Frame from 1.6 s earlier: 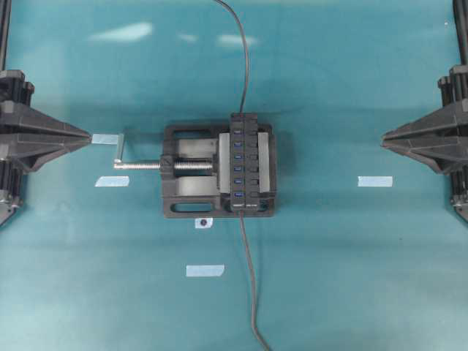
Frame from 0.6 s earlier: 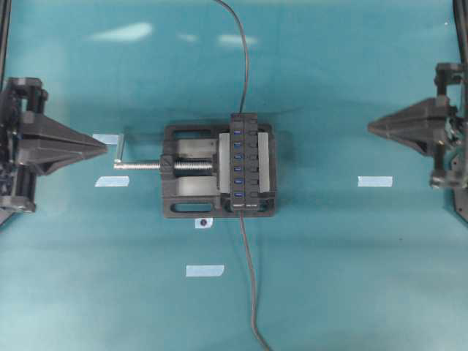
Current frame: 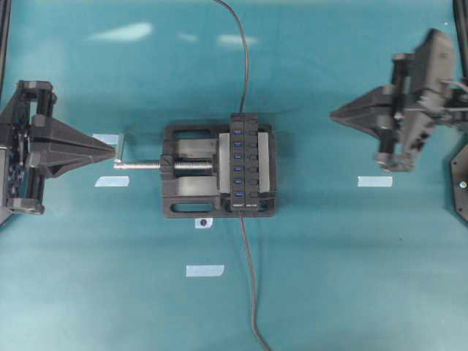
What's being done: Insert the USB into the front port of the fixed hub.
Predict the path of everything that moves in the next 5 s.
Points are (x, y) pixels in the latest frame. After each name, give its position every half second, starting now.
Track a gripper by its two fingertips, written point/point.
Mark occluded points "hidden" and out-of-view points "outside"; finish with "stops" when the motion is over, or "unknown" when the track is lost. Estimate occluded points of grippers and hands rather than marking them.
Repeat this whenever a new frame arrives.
robot's left gripper: (101, 142)/(100, 144) (101, 142)/(101, 145) (100, 142)/(100, 144) (99, 142)/(99, 144) (98, 143)/(98, 145) (98, 147)/(98, 150) (98, 149)/(98, 151) (98, 149)/(98, 152) (97, 149)/(96, 151) (94, 148)/(94, 150) (93, 148)/(92, 150)
robot's right gripper: (329, 112)/(329, 112) (286, 107)/(286, 107) (263, 111)/(263, 111) (252, 109)/(252, 109) (252, 111)/(252, 110) (249, 125)/(254, 95) (240, 128)/(246, 92) (234, 126)/(239, 92) (235, 120)/(238, 99) (234, 117)/(235, 111) (234, 118)/(235, 112)

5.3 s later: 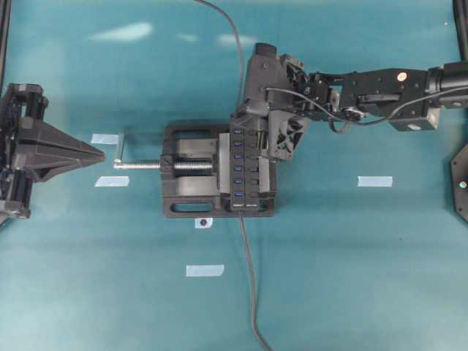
black USB plug with cable: (238, 118) (239, 124) (240, 136) (241, 152) (240, 167) (240, 181) (239, 190) stops
robot's left gripper: (87, 146)/(87, 148) (84, 144)/(84, 147) (80, 143)/(80, 146) (69, 141)/(69, 144) (68, 141)/(68, 144) (69, 143)/(69, 145) stops
robot's right gripper: (233, 118)/(233, 112) (235, 120)/(235, 114) (233, 132)/(234, 126) (232, 154)/(232, 148) (239, 172)/(239, 167) (238, 186)/(238, 181) (232, 187)/(232, 182) (233, 189)/(233, 184) (236, 190)/(236, 185) (237, 190)/(237, 185) (239, 188)/(240, 183)

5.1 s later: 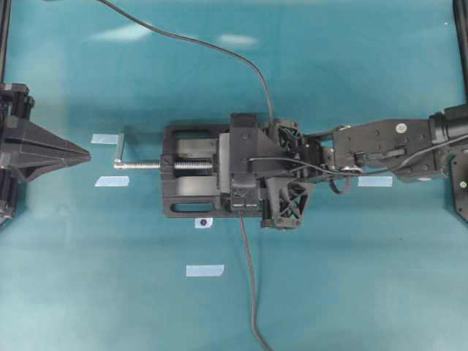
robot's left gripper: (71, 145)/(70, 147) (68, 146)/(68, 148) (64, 138)/(64, 140) (65, 138)/(64, 140) (65, 138)/(64, 140) (64, 137)/(64, 140) (62, 136)/(62, 138) (59, 135)/(59, 137) (60, 136)/(59, 138) (59, 136)/(59, 138) (56, 134)/(56, 137)
robot's right gripper: (239, 187)/(239, 181) (232, 187)/(232, 181) (231, 187)/(231, 182) (236, 189)/(236, 184) (236, 189)/(236, 184) (236, 194)/(238, 160) (238, 190)/(240, 154) (238, 191)/(239, 155) (238, 197)/(239, 162) (241, 203)/(241, 168) (239, 203)/(240, 167)

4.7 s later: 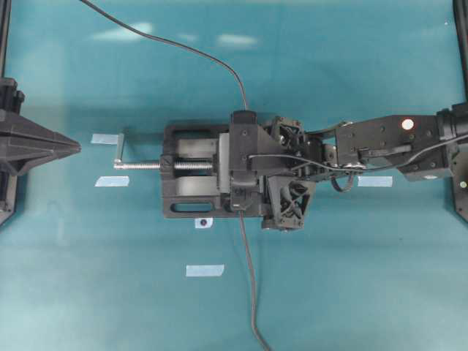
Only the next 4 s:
robot's right gripper: (240, 203)/(241, 167) (240, 203)/(240, 167) (247, 199)/(247, 162) (260, 196)/(260, 159) (268, 195)/(268, 157) (270, 194)/(270, 156) (270, 194)/(270, 156) (269, 194)/(269, 156) (264, 195)/(264, 157)

